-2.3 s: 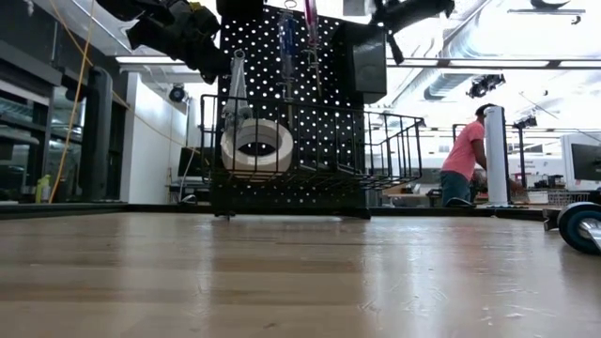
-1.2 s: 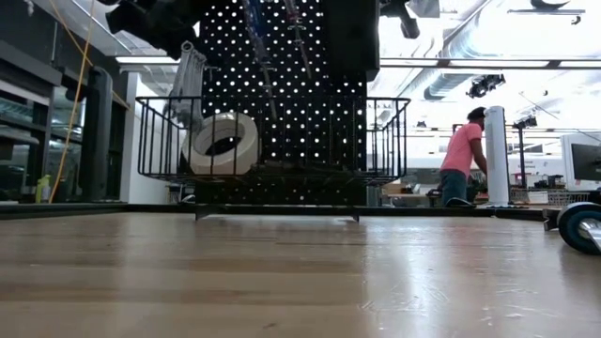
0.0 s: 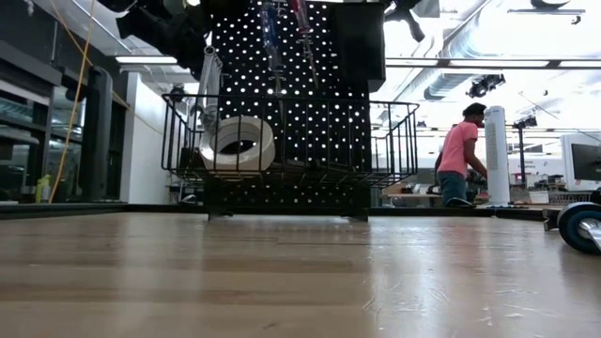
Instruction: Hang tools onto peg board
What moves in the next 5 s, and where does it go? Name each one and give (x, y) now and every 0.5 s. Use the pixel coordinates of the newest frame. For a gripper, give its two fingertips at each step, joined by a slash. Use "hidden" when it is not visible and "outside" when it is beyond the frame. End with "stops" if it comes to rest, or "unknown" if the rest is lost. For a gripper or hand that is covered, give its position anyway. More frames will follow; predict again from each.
robot's left gripper: (231, 76)/(229, 71) (229, 68)/(227, 63) (227, 62)/(225, 54) (211, 48)/(209, 37) (220, 61)/(220, 53) (220, 65)/(220, 58) (217, 61)/(218, 55) (207, 59)/(208, 52) (189, 55)/(191, 46) (141, 6)/outside outside
robot's right gripper: (358, 39)/(358, 39) (356, 36)/(356, 36) (356, 34)/(356, 34) (355, 34)/(355, 34) (357, 37)/(357, 37) (357, 24)/(357, 24) (355, 15)/(355, 15) (355, 15)/(355, 15) (355, 15)/(355, 15) (358, 18)/(359, 18) (361, 19)/(361, 19)

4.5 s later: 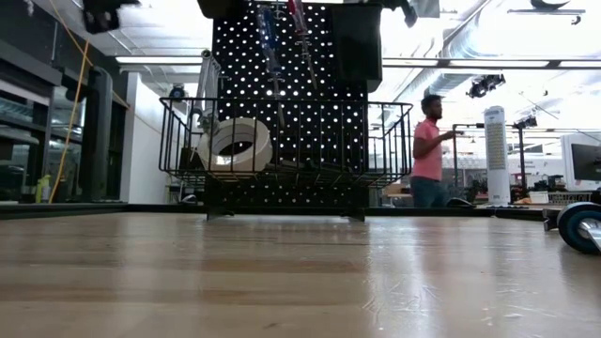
robot's left gripper: (141, 6)/outside outside outside outside outside outside outside outside outside outside outside
robot's right gripper: (358, 18)/(359, 18) (361, 19)/(361, 19) (361, 19)/(361, 19) (363, 21)/(363, 21) (364, 22)/(364, 22) (364, 22)/(364, 22) (364, 9)/(364, 9) outside outside outside outside

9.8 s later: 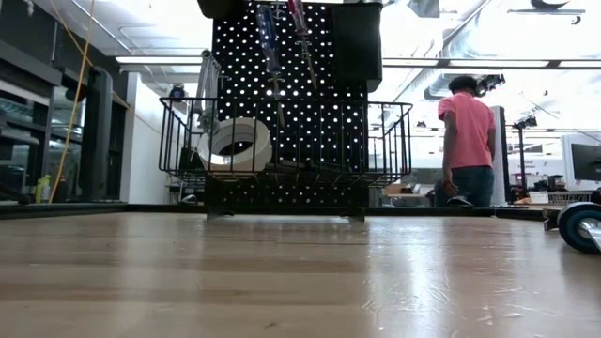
robot's left gripper: outside outside outside outside outside outside (172, 24)/(178, 1) (206, 56)/(211, 41) (228, 65)/(228, 46) (231, 60)/(229, 41) (231, 60)/(230, 40)

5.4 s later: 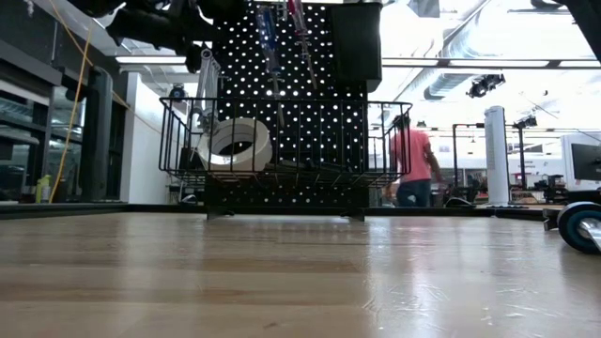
red-handled screwdriver: (303, 37) (303, 37) (303, 37) (303, 37) (303, 37) (303, 37) (303, 37) (303, 36) (303, 36) (303, 36) (306, 25)
robot's right gripper: outside outside outside outside (471, 19)/(504, 38) (476, 36)/(515, 58) (427, 8)/(463, 40) outside outside (287, 9)/(300, 13) (285, 23)/(290, 25)

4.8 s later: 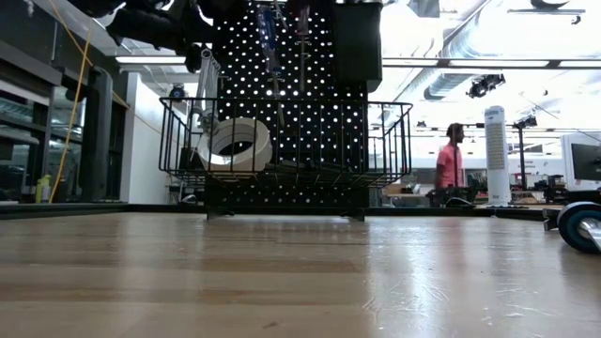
red-handled screwdriver: (303, 36) (310, 8) hidden hidden hidden hidden (332, 11) stops
blue caster wheel: (586, 228) (586, 228) (586, 228) (586, 228) (586, 228) (586, 228) (586, 228) (586, 228) (586, 228) (580, 229) (554, 196)
robot's right gripper: (284, 21)/(295, 25) outside outside outside outside/(347, 1) (341, 10)/(354, 17) outside outside (521, 124)/(588, 132) (552, 225)/outside (543, 276)/outside

